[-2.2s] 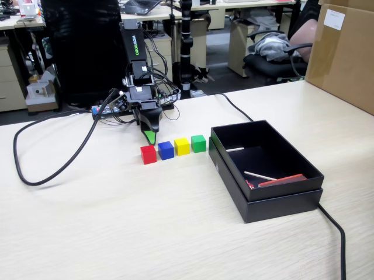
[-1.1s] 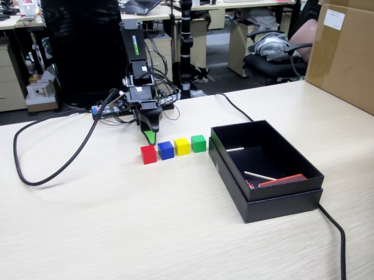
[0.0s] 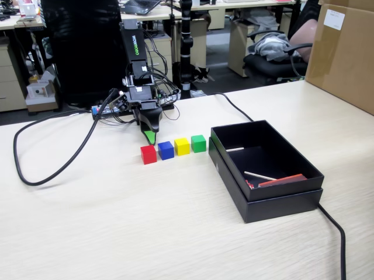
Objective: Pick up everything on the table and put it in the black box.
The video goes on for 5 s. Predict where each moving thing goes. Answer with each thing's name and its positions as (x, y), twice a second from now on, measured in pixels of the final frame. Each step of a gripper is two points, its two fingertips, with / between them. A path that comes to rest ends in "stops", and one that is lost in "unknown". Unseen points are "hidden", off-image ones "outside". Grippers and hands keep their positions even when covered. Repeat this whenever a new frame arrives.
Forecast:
black robot gripper: (153, 145)/(156, 131) (153, 145)/(156, 131) (153, 145)/(156, 131) (153, 145)/(156, 131) (153, 145)/(156, 131) (153, 145)/(156, 131) (153, 145)/(156, 131) (153, 145)/(156, 131) (153, 145)/(156, 131) (152, 144)/(155, 133) (149, 142)/(151, 138)

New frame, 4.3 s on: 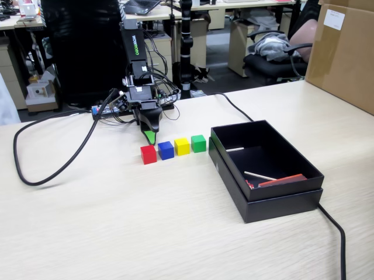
red cube: (148, 155) (148, 155) (148, 155) (148, 155) (148, 155) (144, 148) (215, 116) (254, 143) (258, 155) (259, 159) (259, 159)
black robot gripper: (153, 145)/(156, 131) (150, 143)/(153, 136) (148, 142)/(149, 140) (146, 140)/(146, 145) (147, 153)/(148, 162) (143, 149)/(143, 156) (209, 122)/(220, 121) (248, 144)/(260, 148) (232, 142)/(247, 143) (186, 127)/(201, 129) (164, 136)/(171, 145)

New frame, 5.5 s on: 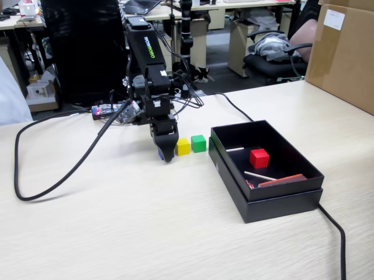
blue cube: (166, 150) (188, 121) (224, 131) (241, 153) (241, 159) stops
yellow cube: (182, 146) (182, 146) (182, 146) (182, 146) (182, 146) (182, 146) (182, 146) (182, 147) (193, 101) (252, 127) (257, 139)
black robot gripper: (165, 152)/(168, 162) (183, 128)/(193, 129) (218, 133)/(229, 136) (233, 149)/(249, 159) (217, 126)/(234, 130) (198, 121)/(210, 123) (182, 142)/(190, 151) (180, 147)/(183, 157) (188, 106)/(196, 109) (245, 128)/(258, 133) (251, 139)/(264, 144)

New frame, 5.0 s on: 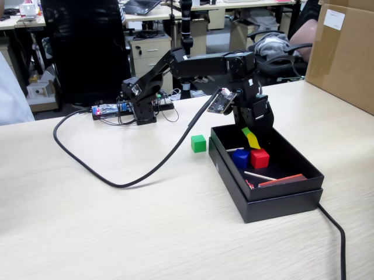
yellow cube: (257, 139) (261, 146) stops
green cube: (199, 143) (199, 143) (199, 143) (199, 143) (199, 131) (199, 118) (229, 123) (240, 142) (240, 149) stops
black robot gripper: (251, 139)/(264, 144) (246, 121)/(268, 119) (181, 111)/(191, 118) (192, 135)/(199, 145) (193, 128)/(199, 135) (194, 120)/(199, 126) (222, 125)/(233, 130) (233, 140)/(247, 148) (215, 135)/(228, 138) (171, 113)/(175, 98) (153, 117)/(154, 98)

